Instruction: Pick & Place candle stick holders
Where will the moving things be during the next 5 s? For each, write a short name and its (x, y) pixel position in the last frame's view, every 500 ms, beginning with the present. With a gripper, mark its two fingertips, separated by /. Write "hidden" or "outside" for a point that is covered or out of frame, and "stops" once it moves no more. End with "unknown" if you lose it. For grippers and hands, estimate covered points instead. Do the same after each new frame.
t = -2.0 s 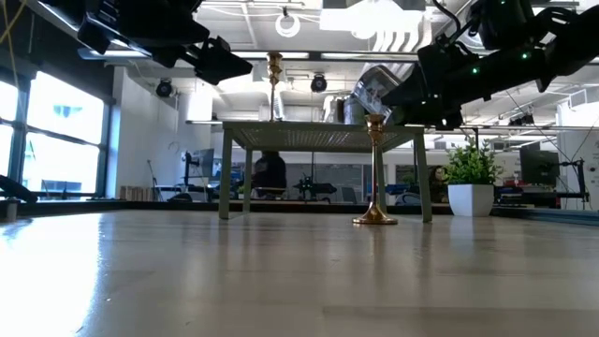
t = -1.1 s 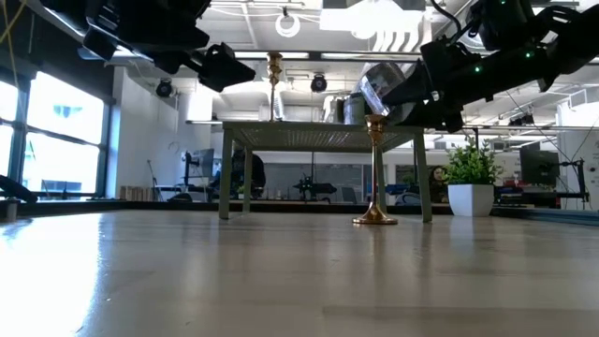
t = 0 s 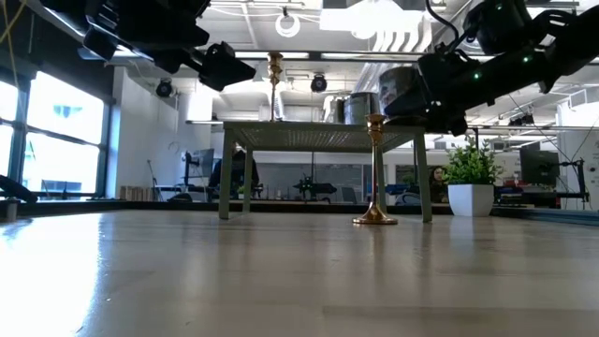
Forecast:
cartoon-printed mug: (401, 92) (394, 95) (387, 96) (388, 96) (389, 95) (389, 94) (389, 94) (390, 94) (390, 95) (390, 98) (387, 99)
robot's right gripper: (389, 122)/(404, 135) (376, 126)/(391, 139) (374, 127)/(389, 140) (370, 118)/(385, 133) (367, 111)/(380, 127) (366, 106)/(374, 121) (364, 98)/(373, 114) (363, 84)/(371, 100) (363, 80)/(372, 92) (363, 85)/(373, 89) (355, 70)/(366, 72)

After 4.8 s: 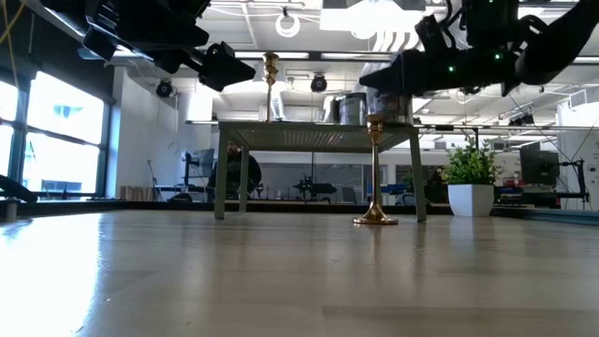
cartoon-printed mug: (388, 98) (385, 101) (385, 101) (386, 101) (386, 101) (386, 101) (386, 101) (386, 101) (386, 101) (386, 101) (374, 101)
robot's left gripper: (253, 72)/(208, 39) (253, 72)/(208, 39) (253, 72)/(207, 38) (253, 71)/(207, 39) (253, 71)/(207, 40) (252, 74)/(205, 42) (247, 81)/(200, 50) (245, 75)/(190, 43) stops
robot's right gripper: (361, 79)/(372, 81) (351, 70)/(362, 71) (353, 68)/(363, 65) (353, 47)/(357, 49) (362, 6)/(356, 12) outside outside (415, 63)/(407, 71) (417, 108)/(423, 108) (413, 96)/(432, 93) (398, 109)/(418, 102)

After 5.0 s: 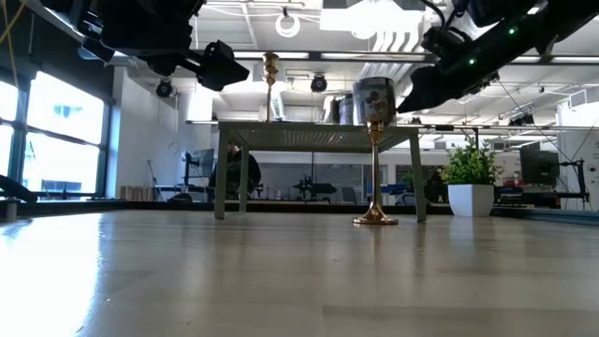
robot's left gripper: (246, 73)/(191, 43) (242, 79)/(185, 48) (243, 83)/(191, 54) (215, 89)/(135, 62) (209, 83)/(124, 48) (206, 87)/(126, 41) (207, 89)/(130, 43) (213, 82)/(138, 33) (223, 65)/(151, 13) (243, 66)/(194, 25) (254, 46)/outside
robot's right gripper: (398, 109)/(418, 102) (414, 110)/(439, 97) (422, 73)/(436, 79) (431, 55)/(434, 67) (464, 16)/(435, 48) outside/(457, 50) (508, 28)/(455, 76) (511, 51)/(461, 99) (494, 81)/(453, 116) (424, 127)/(426, 134) (382, 165)/(398, 159)

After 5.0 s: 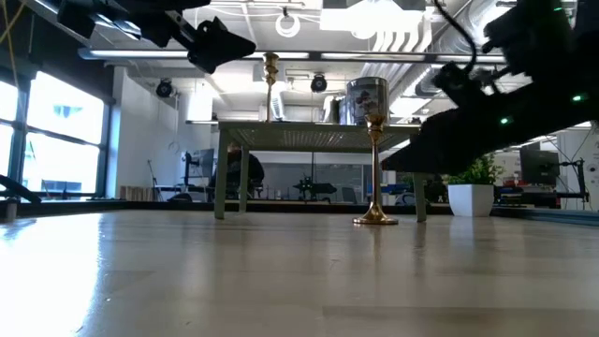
brass candlestick holder: (374, 172) (374, 172) (374, 172) (374, 172) (373, 168) (367, 147) (352, 93) (338, 73) stops
robot's left gripper: (254, 46)/outside (249, 56)/(207, 11) (251, 53)/(208, 6) (255, 61)/(225, 23) (256, 64)/(232, 30) (256, 64)/(233, 30) (302, 31)/outside (324, 46)/(335, 15) (346, 34)/(359, 0) (349, 34)/(361, 6) (372, 44)/(376, 38)
robot's right gripper: (382, 165)/(398, 159) (358, 174)/(381, 164) (357, 176)/(379, 167) (359, 175)/(373, 170) (360, 171)/(361, 171) (358, 148)/(359, 148) (337, 97)/(337, 97) (326, 80)/(326, 80) stops

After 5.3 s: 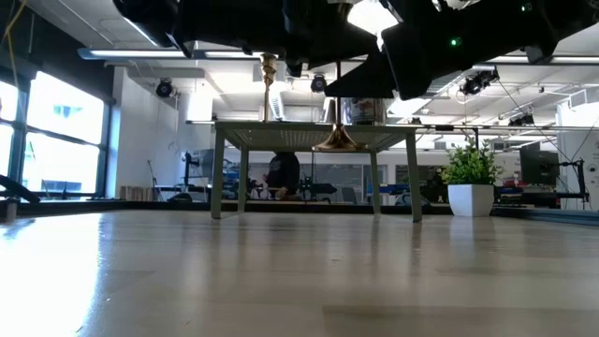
brass candlestick holder: (339, 81) (322, 71) (298, 55) (275, 39) (251, 22) (239, 13) (237, 42) (238, 74) (241, 77) (245, 81) (248, 81)
robot's left gripper: (371, 47)/(375, 43) (358, 50)/(361, 47) (352, 52)/(353, 52) outside outside outside (256, 29)/(256, 29) (268, 46)/(268, 45) (268, 54)/(268, 53) (274, 65)/(275, 64) (287, 63)/(287, 63)
robot's right gripper: (327, 90)/(329, 90) (334, 71)/(334, 73) (373, 46)/(369, 52) (419, 3)/(403, 12) (396, 29)/(385, 40) (387, 36)/(379, 46) (388, 45)/(380, 53) (381, 53)/(376, 58) (381, 53)/(376, 59) (382, 55)/(377, 60) (385, 62)/(380, 67)

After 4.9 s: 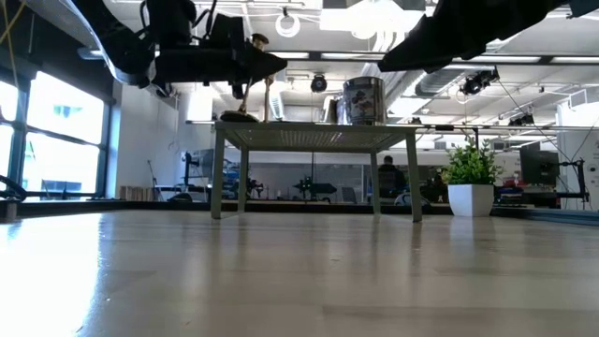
brass candlestick holder: (249, 81) (248, 78) (248, 74) (253, 73) (264, 75) (272, 76) (275, 79) stops
brass candlestick holder: (267, 92) (267, 92) (267, 92) (267, 92) (272, 92) (280, 92) stops
robot's left gripper: (287, 63)/(287, 62) (287, 61)/(287, 61) (291, 50)/(291, 50) (291, 45)/(291, 45) (310, 47)/(310, 47) (314, 56)/(314, 56) (314, 67)/(314, 67) (309, 74)/(309, 73) (306, 82)/(307, 78) (298, 77)/(299, 71) (289, 83)/(290, 77)
robot's right gripper: (384, 61)/(379, 66) (386, 64)/(381, 68) (386, 64)/(381, 68) (386, 63)/(381, 68) (385, 62)/(380, 67) (388, 68)/(383, 72) (390, 69)/(384, 73) (393, 71)/(387, 76) stops

